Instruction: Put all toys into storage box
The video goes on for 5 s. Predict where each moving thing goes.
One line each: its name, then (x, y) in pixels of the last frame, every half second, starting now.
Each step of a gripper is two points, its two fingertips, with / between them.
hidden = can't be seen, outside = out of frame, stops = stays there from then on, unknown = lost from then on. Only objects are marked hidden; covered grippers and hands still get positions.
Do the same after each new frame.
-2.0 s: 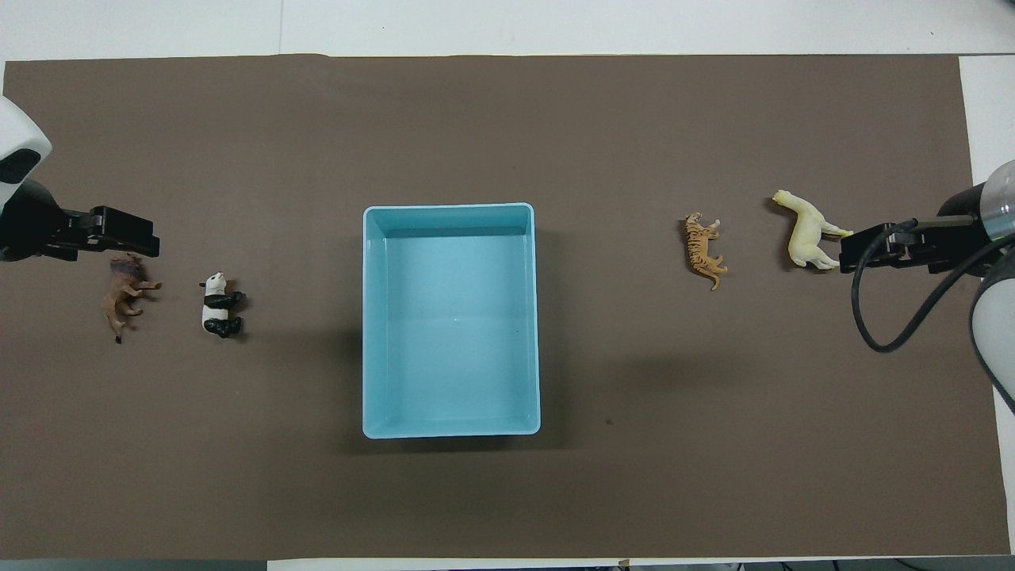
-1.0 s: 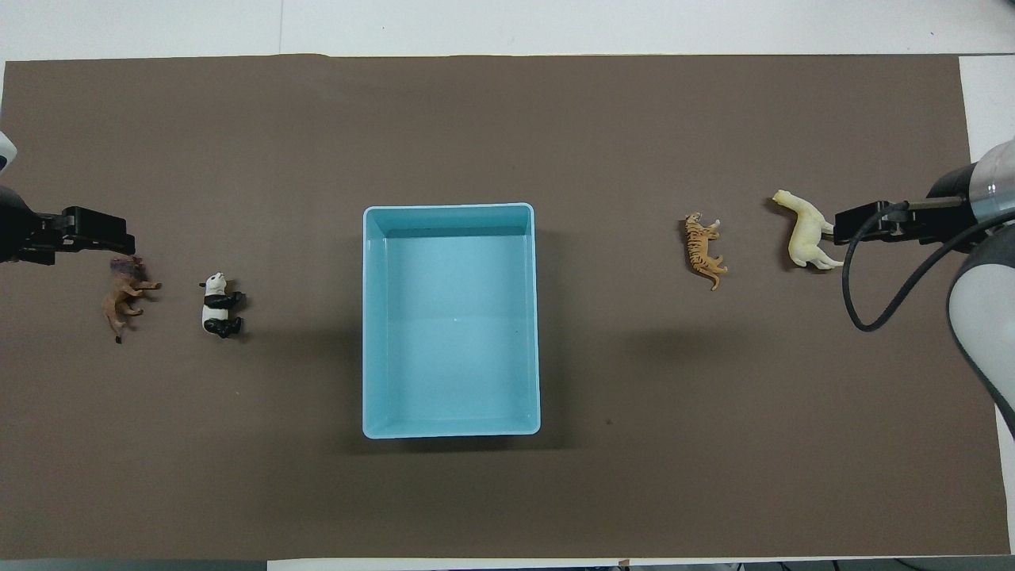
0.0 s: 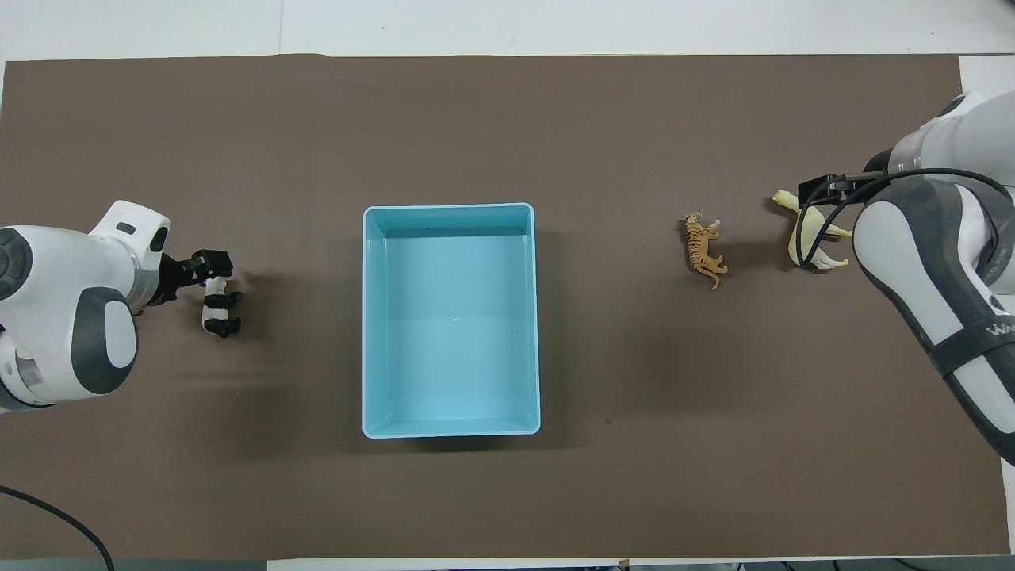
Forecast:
panda toy: (220, 306) (220, 305) (207, 289) (275, 237) (409, 256) (427, 290) (428, 289) (428, 289) (428, 289) (419, 291) (404, 295)
cream llama toy: (807, 232) (807, 232) (807, 232) (807, 232) (809, 232) (814, 228) (815, 192) (711, 187) (511, 239) (462, 297) (482, 309)
robot's left gripper: (223, 268)/(172, 291) (225, 277)/(193, 291) (212, 273)/(193, 282) (262, 214)/(242, 227) (400, 233)/(383, 246) (425, 246)/(378, 278) (220, 225)/(158, 251) (116, 237)/(57, 261) (135, 253)/(81, 275) (139, 253)/(83, 271) (134, 258)/(104, 267)
robot's right gripper: (864, 200)/(803, 201) (843, 227)/(784, 219) (838, 260)/(781, 246) (843, 266)/(788, 250) (845, 257)/(790, 243) (837, 254)/(796, 244) (833, 195)/(808, 191) (736, 176)/(708, 173) (535, 231)/(505, 231) (505, 283)/(444, 285) (691, 180)/(623, 188)

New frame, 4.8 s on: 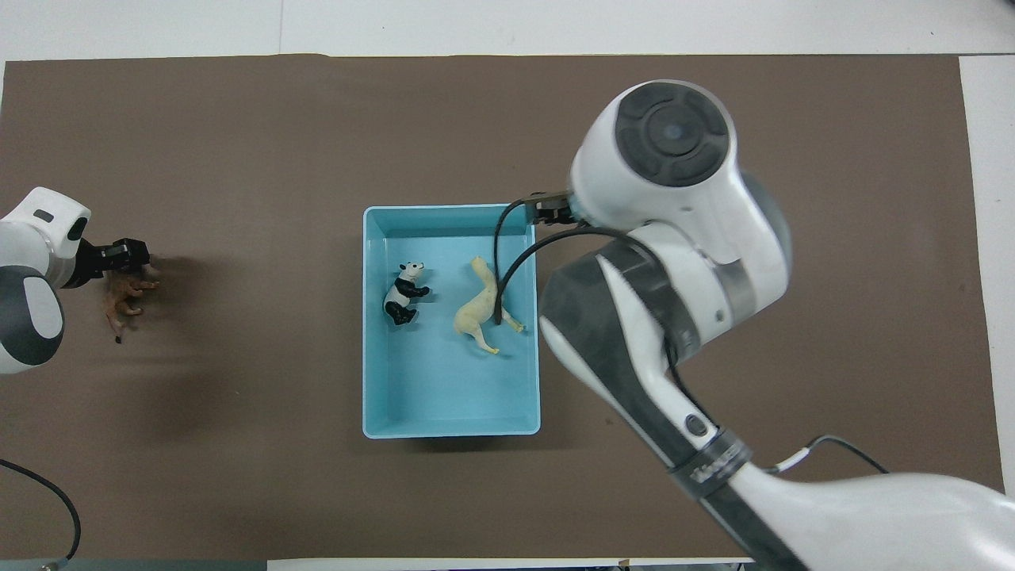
brown lion toy: (125, 295) (124, 292) (173, 256) (366, 257) (434, 283) (450, 292) stops
orange tiger toy: hidden (703, 249) (703, 249) (703, 249) (706, 243) (690, 210) (540, 259) (447, 320) (418, 343) stops
robot's left gripper: (139, 255)/(94, 269) (131, 258)/(108, 265) (177, 206)/(155, 221) (367, 212)/(348, 231) (415, 239)/(384, 267) (247, 222)/(189, 264) (97, 276)/(22, 302) (104, 281)/(27, 301) (98, 275)/(19, 293) (95, 284)/(10, 292) (92, 275)/(6, 283)
robot's right gripper: (616, 213)/(547, 218) (741, 182)/(680, 187) (734, 218)/(677, 221) (732, 236)/(677, 239) (716, 241)/(684, 243) (713, 211)/(693, 211) (537, 231)/(513, 230) (518, 305)/(467, 304) (711, 231)/(631, 228) (938, 194)/(851, 195) (936, 217)/(852, 220)

